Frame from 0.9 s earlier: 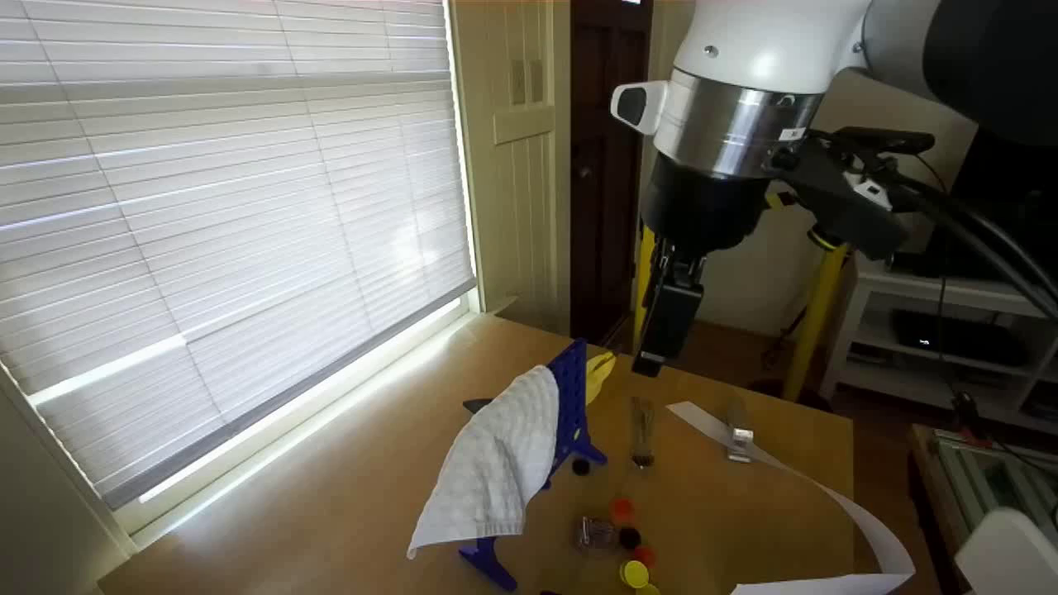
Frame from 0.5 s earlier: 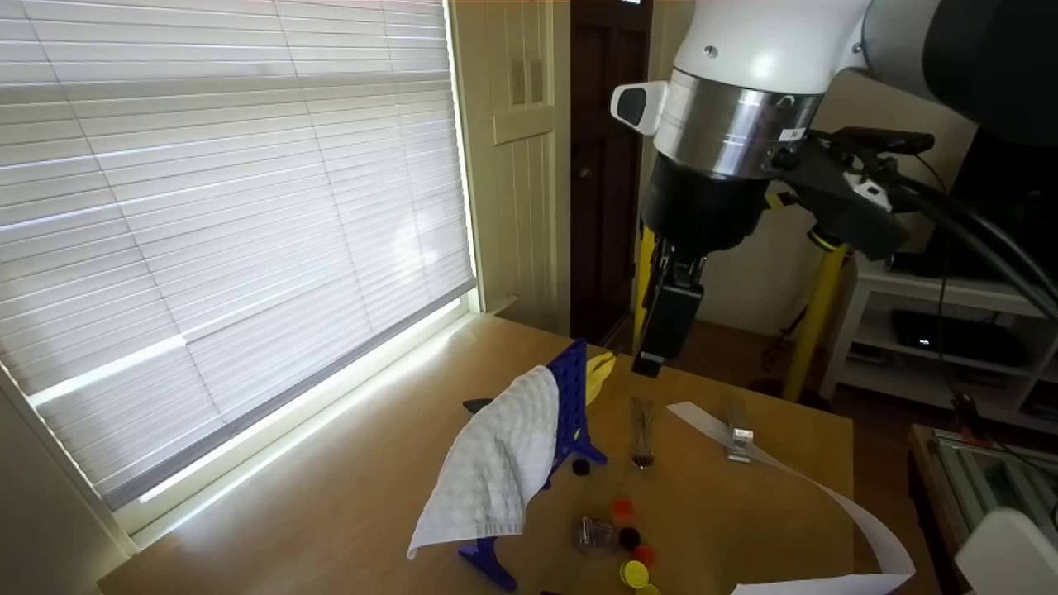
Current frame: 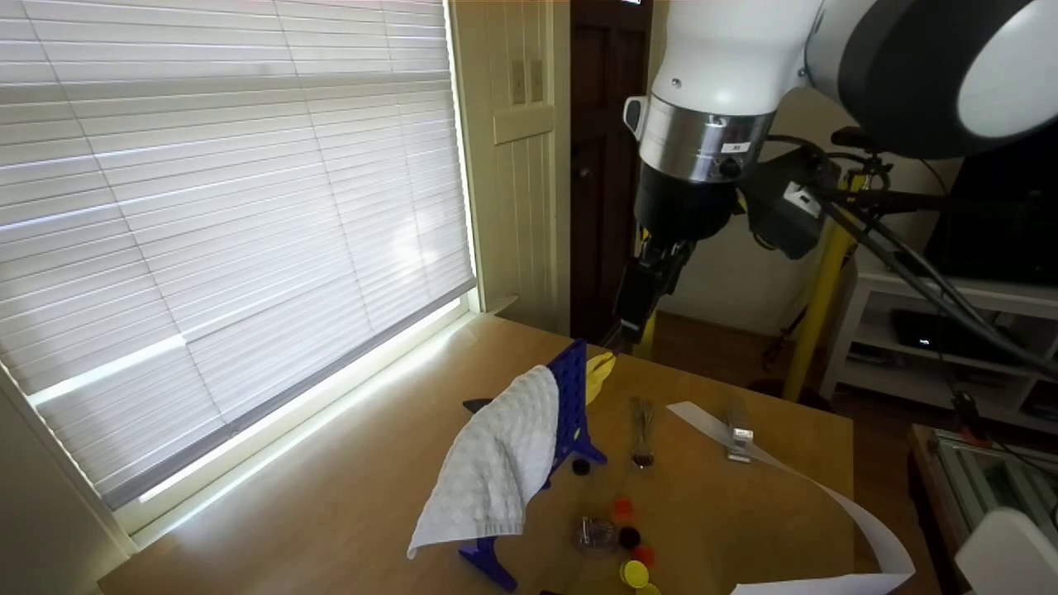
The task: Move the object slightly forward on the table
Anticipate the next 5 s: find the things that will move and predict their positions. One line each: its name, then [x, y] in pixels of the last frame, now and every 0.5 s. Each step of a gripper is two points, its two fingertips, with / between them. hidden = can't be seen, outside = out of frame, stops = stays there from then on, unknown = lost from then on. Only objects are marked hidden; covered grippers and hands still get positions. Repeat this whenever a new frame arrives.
long white paper strip: [848, 507] [848, 507] [848, 507] [848, 507] [848, 507] [848, 507] [848, 507] [848, 507] [838, 512] [805, 509] [757, 472]
gripper: [662, 290]/[630, 335] [709, 327]/[661, 359] [757, 395]/[707, 425] [772, 407]/[726, 435] [772, 405]/[727, 433] [763, 416]/[722, 447] [761, 425]/[722, 455] [762, 445]/[727, 477] [753, 463]/[738, 479] [738, 461]/[737, 462] [693, 409]/[693, 410]

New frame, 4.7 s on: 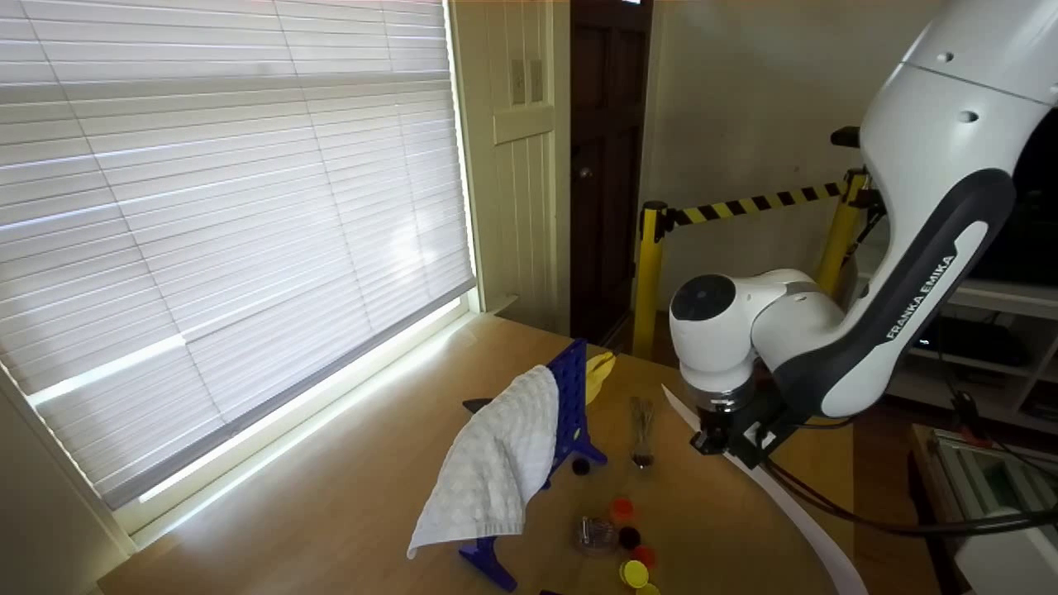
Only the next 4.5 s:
long white paper strip: [792, 507] [739, 455] [686, 402] [642, 365] [614, 361] [590, 361] [583, 379] [575, 398] [567, 413] [569, 413]
gripper: [731, 450]/[731, 450] [670, 377]/[670, 377] [621, 292]/[620, 292] [605, 275]/[604, 275] [576, 265]/[576, 265] [526, 279]/[526, 280] [526, 326]/[525, 326] [514, 310]/[507, 332] [568, 276]/[552, 316] [652, 321]/[638, 362]

